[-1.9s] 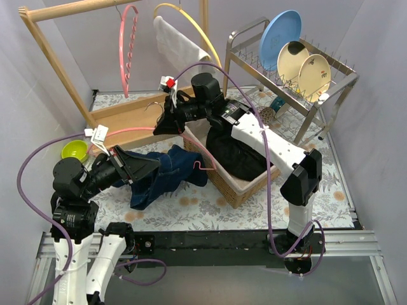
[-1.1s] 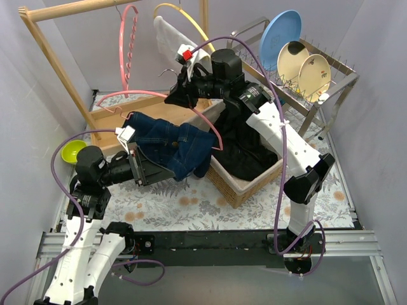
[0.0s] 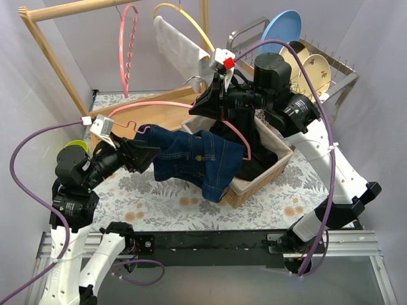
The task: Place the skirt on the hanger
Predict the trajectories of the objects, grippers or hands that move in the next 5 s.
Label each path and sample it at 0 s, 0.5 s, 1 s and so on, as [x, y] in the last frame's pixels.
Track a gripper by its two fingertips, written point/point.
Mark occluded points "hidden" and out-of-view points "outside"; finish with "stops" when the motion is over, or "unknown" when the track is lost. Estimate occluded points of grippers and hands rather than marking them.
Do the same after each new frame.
blue denim skirt: [193, 159] [189, 156] [185, 153] [182, 149] [177, 144] [178, 143] [179, 142] [180, 142] [181, 143] stops
pink hanger with notches: [183, 123] [189, 124] [194, 124] [197, 123] [196, 122] [196, 122] [197, 121] [197, 120] [198, 121] stops
robot's left gripper: [148, 143]/[159, 148] [157, 143]/[157, 143] [140, 127]/[140, 127] [128, 134]/[141, 130] [154, 145]/[161, 147] [174, 143]/[183, 143] [194, 151]/[205, 152] [199, 149]/[199, 149] [179, 142]/[189, 142] [194, 149]/[195, 150] [196, 145]/[204, 147]
robot's right gripper: [188, 110]/[189, 108] [188, 112]/[188, 110] [199, 117]/[199, 115] [205, 111]/[205, 109] [196, 103]/[196, 102] [195, 104]/[196, 103] [195, 104]/[196, 103] [197, 103]/[198, 102] [198, 104]/[199, 103] [198, 106]/[199, 105] [203, 104]/[204, 103]

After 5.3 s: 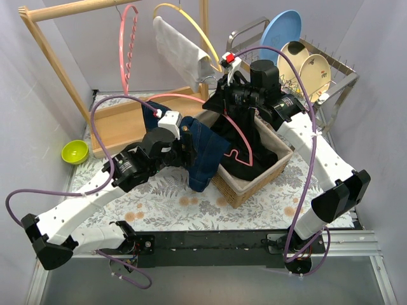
blue denim skirt: [185, 143] [186, 143] [190, 147] [193, 149] [189, 150] [194, 150] [202, 153] [206, 153] [207, 154] [207, 152] [192, 140]
pink hanger with notches: [202, 121] [203, 121] [202, 122] [203, 123] [192, 115] [199, 116] [207, 122] [212, 122] [221, 127] [221, 122] [208, 112]
robot's left gripper: [180, 151]/[196, 153] [204, 153]/[205, 154] [219, 160]/[230, 165] [225, 160]/[225, 160] [216, 170]/[220, 173] [152, 142]/[173, 144] [151, 147]/[171, 149] [166, 148]/[166, 148] [154, 144]/[154, 144] [135, 137]/[154, 136] [160, 130]/[177, 137]
robot's right gripper: [203, 105]/[205, 103] [204, 105]/[205, 104] [204, 107]/[205, 105] [204, 106]/[205, 105] [195, 98]/[196, 97] [202, 101]/[203, 100] [211, 108]/[212, 106] [214, 109]/[215, 107] [223, 115]/[223, 113] [226, 110]/[226, 108] [207, 96]/[208, 94]

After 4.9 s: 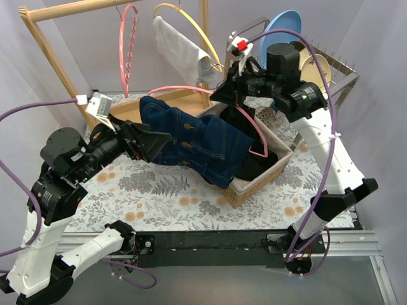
blue denim skirt: [194, 140] [179, 134] [179, 132] [181, 134] [186, 138] [200, 148] [212, 155] [221, 156] [220, 156] [220, 157] [211, 166]
pink hanger with notches: [210, 112] [194, 113] [193, 113] [193, 113] [191, 113] [201, 117] [210, 119] [221, 119] [222, 122] [224, 123] [211, 136]
robot's left gripper: [152, 127]/[171, 134] [211, 154]/[228, 163] [208, 156]/[220, 161] [218, 156]/[218, 156] [232, 172]/[239, 178] [149, 145]/[170, 149] [157, 154]/[179, 160] [161, 140]/[167, 141] [164, 141]/[164, 141] [147, 142]/[162, 145] [140, 117]/[166, 129]
robot's right gripper: [210, 96]/[211, 94] [192, 93]/[193, 92] [191, 93]/[192, 93] [190, 93]/[192, 93] [190, 94]/[192, 93] [196, 105]/[196, 103] [220, 103]/[220, 101] [231, 104]/[231, 102] [236, 102]/[236, 100] [230, 110]/[230, 108] [208, 123]/[208, 121]

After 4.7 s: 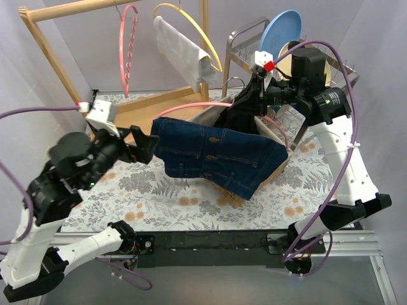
blue denim skirt: [219, 155] [204, 177] [207, 184] [193, 184] [179, 188] [185, 167] [192, 114] [192, 92] [187, 70] [165, 62] [164, 60]
pink hanger with notches: [223, 121] [200, 149] [202, 161] [183, 162] [172, 163] [180, 132] [189, 74] [189, 55] [186, 37] [162, 30] [161, 26]
pink hanger with wavy bar: [128, 47] [128, 47] [128, 47] [128, 47] [128, 47] [128, 47] [128, 47] [128, 46] [126, 46] [128, 46] [136, 40]
robot's left gripper: [132, 131]/[158, 137] [178, 133]/[196, 150] [184, 159]/[185, 161] [160, 161]/[161, 162] [151, 160]/[152, 162] [113, 130]/[140, 146] [99, 140]/[128, 150] [108, 145]/[135, 154] [114, 147]/[140, 156] [118, 150]/[143, 158] [119, 151]/[144, 159]
robot's right gripper: [227, 108]/[227, 106] [196, 138]/[196, 136] [198, 147]/[197, 145] [206, 157]/[201, 144] [210, 153]/[210, 151] [223, 124]/[223, 122] [216, 79]/[218, 77] [207, 62]/[209, 61] [208, 45]/[210, 44] [182, 49]/[184, 47] [190, 40]/[192, 39]

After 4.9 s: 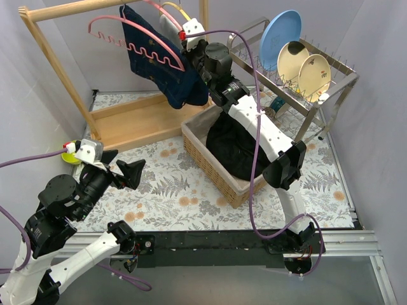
blue denim skirt: [163, 60] [170, 60] [177, 61] [178, 62] [172, 65] [177, 61] stops
pink hanger with notches: [160, 25] [166, 28] [172, 31] stops
pink hanger with wavy bar: [137, 39] [133, 43] [130, 46] [129, 48] [133, 49] [132, 47] [135, 45] stops
black garment: [240, 144] [240, 144] [240, 144] [240, 144] [240, 144] [240, 144] [235, 101] [227, 112] [217, 118] [185, 117] [158, 151]
robot's left gripper: [119, 151]/[144, 159] [122, 152]/[146, 160] [136, 147]/[160, 154] [141, 152]/[166, 157] [138, 157]/[162, 162] [138, 155]/[162, 159] [153, 148]/[175, 160] [174, 124]/[192, 149] [198, 116]/[211, 138] [199, 127]/[199, 127] [123, 133]/[123, 133]
robot's right gripper: [188, 41]/[191, 40] [190, 45]/[192, 43] [185, 58]/[204, 35] [227, 130]/[239, 107] [237, 138]/[254, 128] [245, 137]/[245, 137] [249, 68]/[249, 68] [227, 77]/[227, 77] [217, 99]/[217, 99] [212, 96]/[212, 96] [211, 105]/[216, 87]

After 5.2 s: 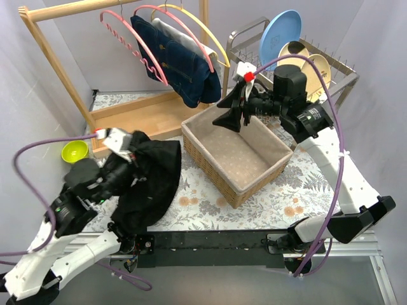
pink hanger with wavy bar: [134, 44] [133, 46] [133, 47] [132, 48] [131, 48] [129, 49] [129, 48] [130, 47] [124, 47] [117, 62] [115, 78]
black garment: [146, 182] [173, 176] [172, 182] [172, 186] stops
robot's left gripper: [159, 151]/[159, 151] [166, 160]/[166, 160] [139, 179]/[154, 169] [142, 158]/[161, 154] [140, 95]/[164, 90] [115, 55]/[135, 47] [125, 58]/[131, 55] [132, 53]/[133, 52] [122, 43]/[124, 43] [115, 58]/[117, 57] [129, 115]/[130, 115]
robot's right gripper: [212, 123]/[216, 106] [214, 149]/[217, 132] [208, 165]/[208, 148] [202, 178]/[200, 163] [207, 177]/[205, 161] [210, 178]/[208, 162] [212, 182]/[210, 164] [212, 182]/[210, 164] [212, 183]/[210, 166] [212, 183]/[210, 165] [196, 143]/[197, 125]

